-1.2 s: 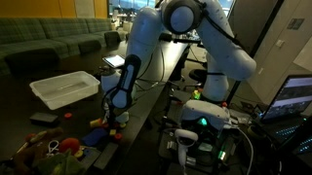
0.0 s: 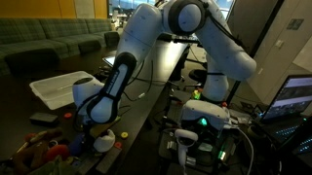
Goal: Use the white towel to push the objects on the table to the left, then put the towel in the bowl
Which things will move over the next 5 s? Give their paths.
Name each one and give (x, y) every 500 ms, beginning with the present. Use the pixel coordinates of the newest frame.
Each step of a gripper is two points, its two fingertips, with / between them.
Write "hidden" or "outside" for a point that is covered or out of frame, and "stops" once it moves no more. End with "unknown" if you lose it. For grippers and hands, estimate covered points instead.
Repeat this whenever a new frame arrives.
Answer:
white towel: (103, 141) (96, 137) (91, 118) (108, 93) (127, 85) (140, 97) (148, 113) (145, 131) (137, 141) (127, 148) (113, 157)
orange disc: (118, 145) (118, 145) (118, 145) (118, 145) (118, 145) (118, 145) (118, 145) (118, 145) hidden hidden (113, 151)
long gray block: (109, 159) (109, 159) (109, 159) (109, 159) (109, 159) (109, 159) (109, 159) (109, 159) (108, 161) (104, 165) hidden
gripper: (97, 148)/(97, 148) (88, 143)/(87, 143) (85, 112)/(85, 112) (103, 85)/(103, 85) (125, 76)/(125, 76) (143, 93)/(143, 93) (148, 116)/(148, 116) (145, 137)/(145, 137) (130, 146)/(130, 146) (118, 153)/(118, 153) (97, 167)/(97, 167)

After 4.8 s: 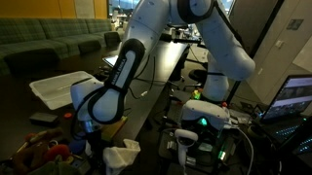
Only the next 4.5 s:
white towel: (119, 156) (101, 154) (81, 142) (67, 99) (70, 72) (73, 73) (76, 74) (79, 80) (79, 84) (78, 85)
gripper: (106, 163)/(106, 163) (85, 165)/(85, 165) (66, 138)/(66, 138) (59, 87)/(59, 87) (64, 61)/(64, 61) (65, 61)/(65, 61) (70, 61)/(70, 61) (81, 68)/(76, 68) (89, 64)/(77, 64) (100, 55)/(89, 54)

